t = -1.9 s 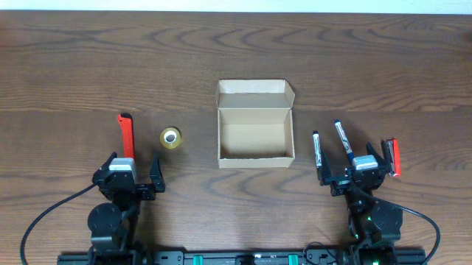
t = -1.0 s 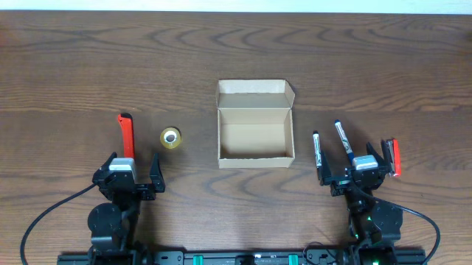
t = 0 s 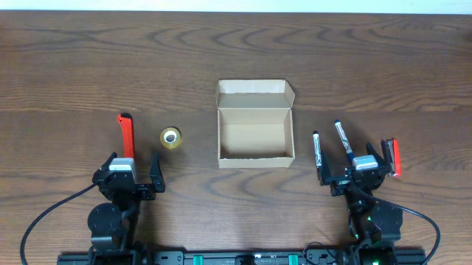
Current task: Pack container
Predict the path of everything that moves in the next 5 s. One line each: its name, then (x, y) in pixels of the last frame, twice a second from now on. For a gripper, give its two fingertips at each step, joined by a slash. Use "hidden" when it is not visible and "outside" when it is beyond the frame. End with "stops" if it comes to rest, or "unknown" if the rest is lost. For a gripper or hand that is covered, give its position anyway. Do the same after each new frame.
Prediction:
black-capped white marker: (318, 155) (318, 155) (318, 155) (318, 155) (318, 155) (318, 155) (318, 155) (319, 155) (320, 155) (321, 153) (319, 138)
robot's right gripper: (323, 152)/(363, 144) (323, 152)/(363, 144) (324, 150)/(361, 148) (325, 119)/(361, 120) (316, 130)/(354, 127) (307, 144)/(341, 142) (304, 147)/(335, 146) (303, 148)/(333, 147) (311, 148)/(328, 148) (318, 147)/(318, 147) (317, 124)/(317, 124)

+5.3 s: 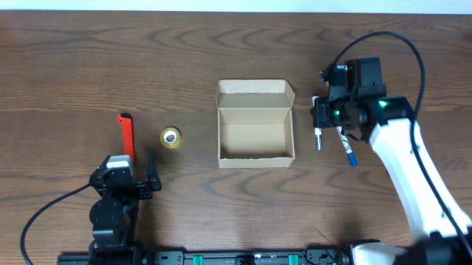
black-capped white marker: (317, 122) (298, 126) (279, 129) (263, 132) (261, 136) (259, 140) stops
robot's right gripper: (314, 111)/(314, 111) (266, 145)/(266, 145) (254, 123)/(254, 123) (252, 135)/(252, 135) (252, 149)/(251, 138) (250, 127)/(253, 104) (345, 96)/(368, 93) (336, 136)/(358, 132) (331, 152)/(352, 143) (330, 152)/(351, 142) (331, 152)/(355, 142)

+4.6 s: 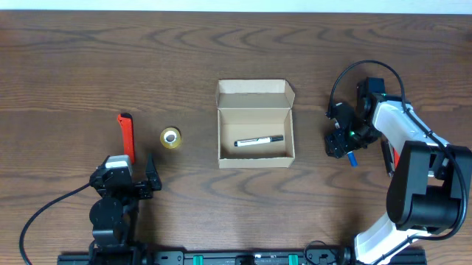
blue-capped white marker: (346, 143) (346, 143) (343, 143) (336, 131) (303, 82) (251, 135) (255, 140) (258, 145) (259, 150) (260, 156) hidden
robot's right gripper: (329, 152)/(350, 142) (331, 152)/(355, 142) (342, 147)/(342, 147) (335, 131)/(335, 131) (296, 86)/(296, 86) (247, 134)/(247, 134) (254, 139)/(254, 139) (261, 142)/(261, 142) (262, 152)/(261, 136) (313, 89)/(345, 68) (403, 118)/(445, 129)

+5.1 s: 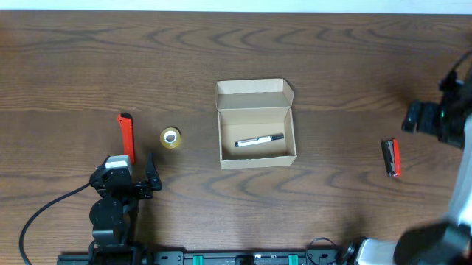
red and black stapler: (391, 157) (391, 157) (391, 157) (388, 157) (387, 156) (386, 123) (341, 120) (286, 126) (262, 133) (259, 141) (256, 148)
robot's right gripper: (406, 125)/(449, 138) (385, 143)/(425, 147) (373, 152)/(408, 155) (370, 161)/(397, 163) (382, 160)/(386, 161) (383, 134)/(386, 134) (308, 99)/(310, 96) (259, 128)/(258, 124) (261, 139)/(260, 136) (260, 151)/(260, 148) (261, 157)/(258, 137)

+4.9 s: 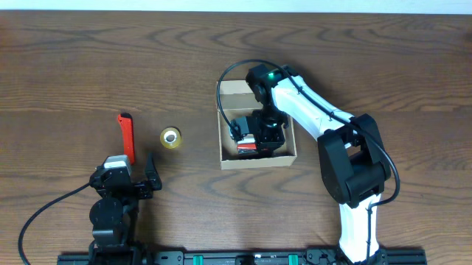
red utility knife: (127, 138) (127, 138) (127, 138) (127, 138) (127, 138) (127, 138) (127, 138) (128, 138) (134, 133) (162, 109) (217, 92)
robot's left gripper: (112, 157)/(150, 154) (111, 158)/(149, 155) (74, 154)/(120, 144) (81, 124)/(125, 123) (95, 122)/(133, 119) (111, 143)/(145, 139) (117, 149)/(148, 145) (125, 145)/(139, 143) (138, 145)/(140, 145) (137, 98)/(140, 98) (233, 103)/(233, 106)
robot's right gripper: (261, 154)/(259, 144) (257, 135)/(256, 99) (332, 79)/(365, 62) (433, 81)/outside (426, 93)/(465, 108) (387, 106)/(422, 116) (372, 107)/(407, 114) stops

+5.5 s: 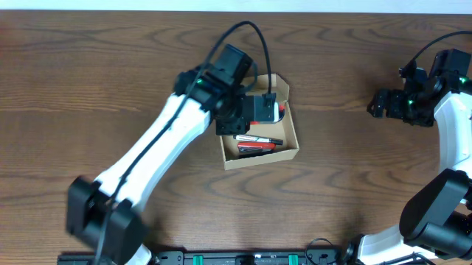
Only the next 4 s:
red utility knife: (255, 116) (248, 129) (244, 134) (245, 130) stops
robot's left gripper: (246, 117)/(246, 120) (240, 132)/(240, 134) (238, 130)/(239, 144) (237, 95)/(245, 129) (151, 76)/(184, 95) (122, 113)/(161, 118) (130, 133)/(165, 136) (137, 136)/(170, 138) (138, 140)/(170, 141)

